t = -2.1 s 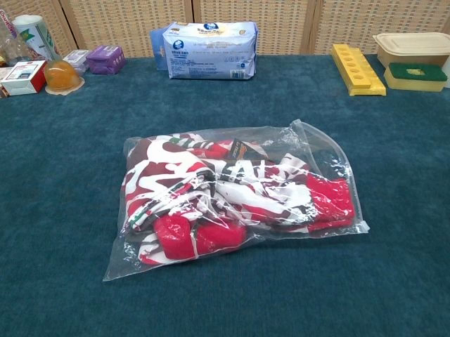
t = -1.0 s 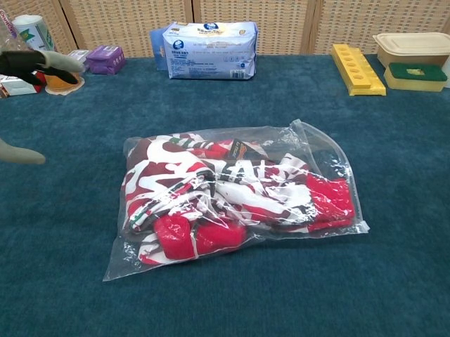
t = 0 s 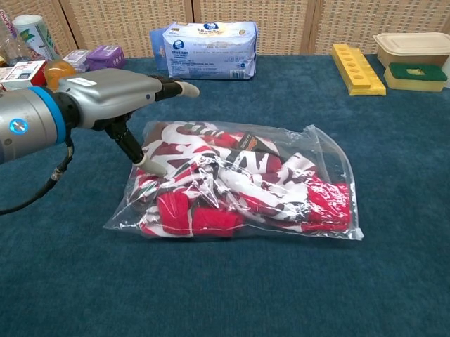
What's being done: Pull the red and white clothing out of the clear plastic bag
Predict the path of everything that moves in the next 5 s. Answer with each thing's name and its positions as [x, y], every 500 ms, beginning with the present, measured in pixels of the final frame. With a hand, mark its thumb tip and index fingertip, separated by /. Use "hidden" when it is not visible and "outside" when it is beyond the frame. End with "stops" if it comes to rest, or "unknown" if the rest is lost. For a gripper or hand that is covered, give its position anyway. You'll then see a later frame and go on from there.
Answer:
clear plastic zip bag: [241, 182] [245, 166] [245, 166] [245, 166] [245, 166] [245, 168] [242, 169] [232, 173] [239, 127] [241, 86] [261, 103]
red and white patterned clothing: [234, 183] [240, 164] [241, 164] [241, 164] [241, 164] [242, 166] [242, 168] [237, 171] [245, 124] [248, 81] [270, 98]
left robot hand: [165, 173]/[198, 93] [182, 121]/[212, 50] [167, 86]/[205, 9] [217, 145]/[288, 78] [232, 178]/[309, 126] [243, 194]/[316, 146] [245, 205]/[305, 162] [262, 190]/[294, 157] [272, 122]/[289, 86] [270, 64]/[281, 22] [288, 83]/[302, 38]

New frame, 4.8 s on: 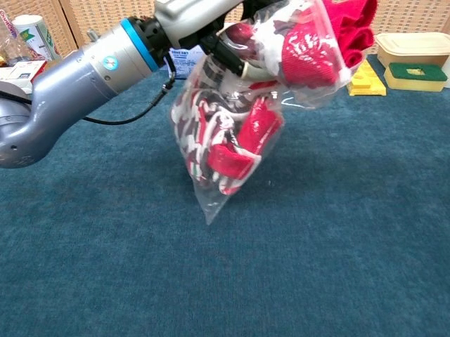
clear plastic zip bag: [250, 97] [279, 113] [299, 123] [304, 125] [310, 128] [311, 128] [311, 128] [307, 126] [307, 125] [327, 137] [334, 145]
red and white patterned clothing: [257, 91] [289, 109] [310, 119] [315, 121] [320, 124] [322, 124] [321, 124] [317, 121] [316, 124] [332, 135] [339, 143]
left robot hand: [276, 75]/[289, 29] [307, 94]/[322, 50] [328, 105]/[343, 61] [333, 108]/[348, 64] [339, 113]/[353, 69] [340, 115]/[355, 71] [340, 115]/[355, 71] [335, 110]/[348, 65] [331, 111]/[353, 54] [286, 100]/[327, 37] [217, 119]/[254, 74]
right robot hand: outside outside [439, 73]/[416, 11] [434, 75]/[404, 26] [427, 64]/[389, 34] [424, 48]/[393, 38] [422, 36]/[398, 43] [423, 32]/[399, 42] [434, 38]/[410, 51] [443, 41]/[420, 53] [448, 51]/[428, 61]

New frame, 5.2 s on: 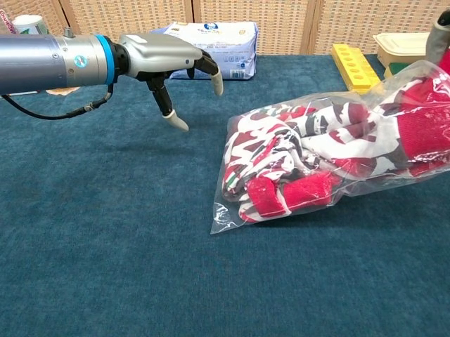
clear plastic zip bag: [336, 147] [338, 150] [338, 150] [338, 149] [324, 149] [279, 149] [232, 155] [197, 158] [155, 154] [93, 147] [58, 147]
red and white patterned clothing: [341, 145] [343, 147] [344, 148] [345, 148] [336, 147] [304, 145] [293, 146] [299, 143] [299, 138] [299, 138] [307, 151]
left robot hand: [187, 129]/[219, 94] [220, 135]/[243, 108] [242, 134]/[251, 117] [246, 129]/[251, 120] [227, 123]/[231, 116] [176, 117]/[179, 111] [131, 115]/[135, 110] [101, 107]/[104, 101] [63, 100]/[66, 93] [11, 86]/[11, 79] outside
right robot hand: [449, 55]/[432, 65] [449, 58]/[433, 69] [449, 62]/[435, 72] [449, 65]/[437, 75] [449, 69]/[437, 79] [449, 72]/[431, 82] [449, 70]/[431, 80] [449, 65]/[440, 72] outside outside outside

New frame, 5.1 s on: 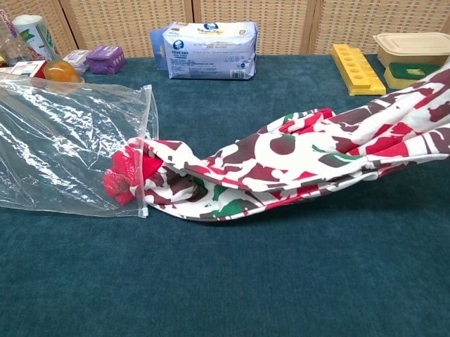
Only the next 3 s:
clear plastic zip bag: [53, 147] [56, 158] [54, 160] [41, 150] [27, 155] [25, 169] [25, 170]
red and white patterned clothing: [309, 154] [312, 168] [314, 178] stops

